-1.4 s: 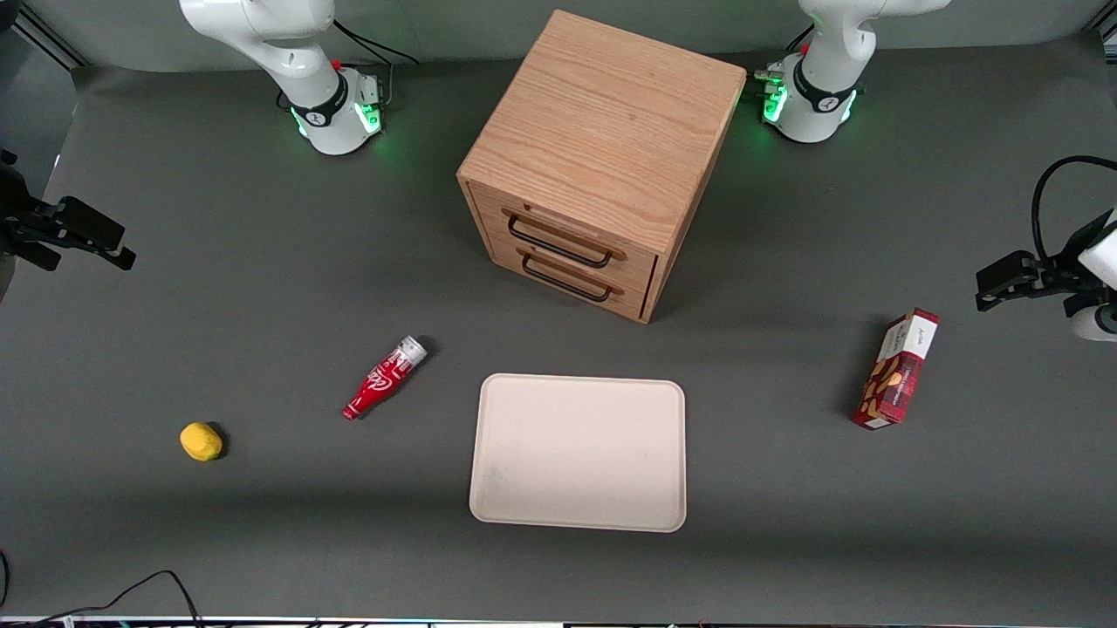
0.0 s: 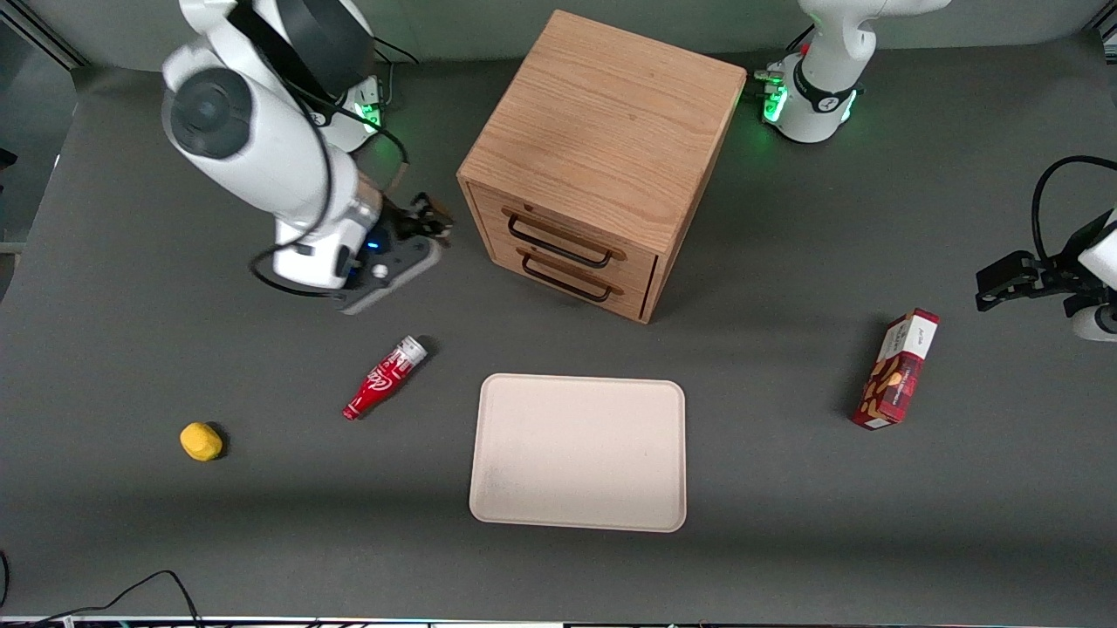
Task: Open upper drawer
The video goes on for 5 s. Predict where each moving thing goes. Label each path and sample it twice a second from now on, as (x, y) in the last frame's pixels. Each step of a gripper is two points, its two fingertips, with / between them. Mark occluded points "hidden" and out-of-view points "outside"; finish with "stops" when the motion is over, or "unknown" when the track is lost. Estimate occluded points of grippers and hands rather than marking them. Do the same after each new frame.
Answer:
wooden upper drawer with black handle: (595, 173) (595, 173) (595, 173) (595, 173) (589, 184) (573, 215) (554, 251) (538, 282) (530, 298) stops
gripper: (390, 278)/(444, 244) (485, 284)/(529, 247) (530, 286)/(570, 251) (533, 283)/(571, 246) (529, 296)/(566, 258) (497, 334)/(537, 296) (455, 376)/(496, 337) (431, 394)/(474, 356) (416, 411)/(459, 373) (421, 394)/(468, 363) (295, 342)/(354, 316)

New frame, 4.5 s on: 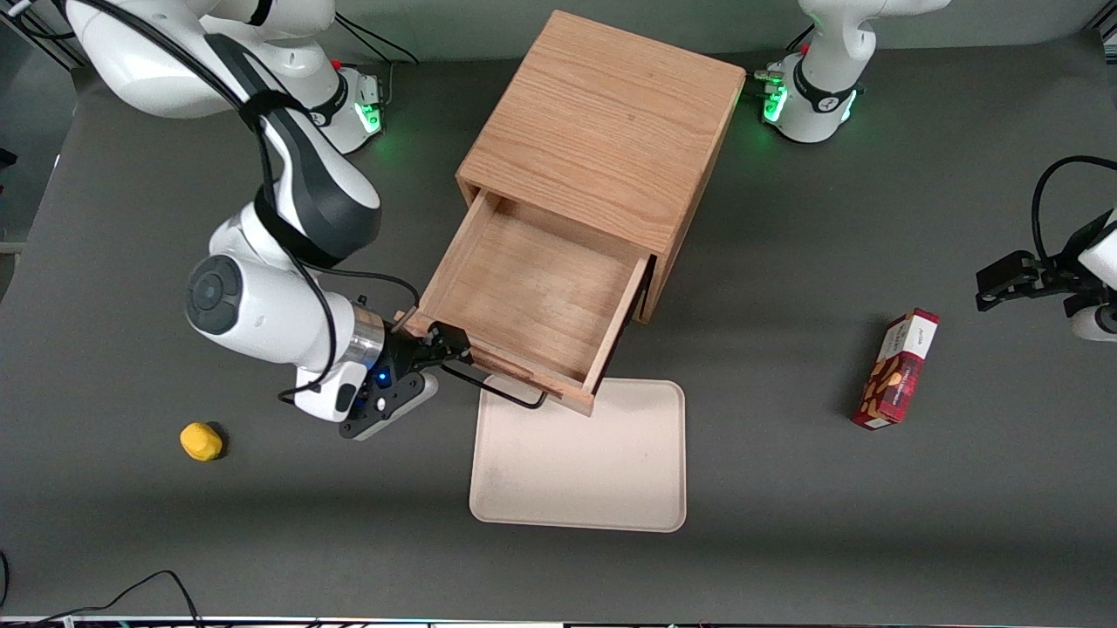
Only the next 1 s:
gripper: (421, 392)/(469, 361) (281, 340)/(342, 315) (44, 272)/(115, 271)

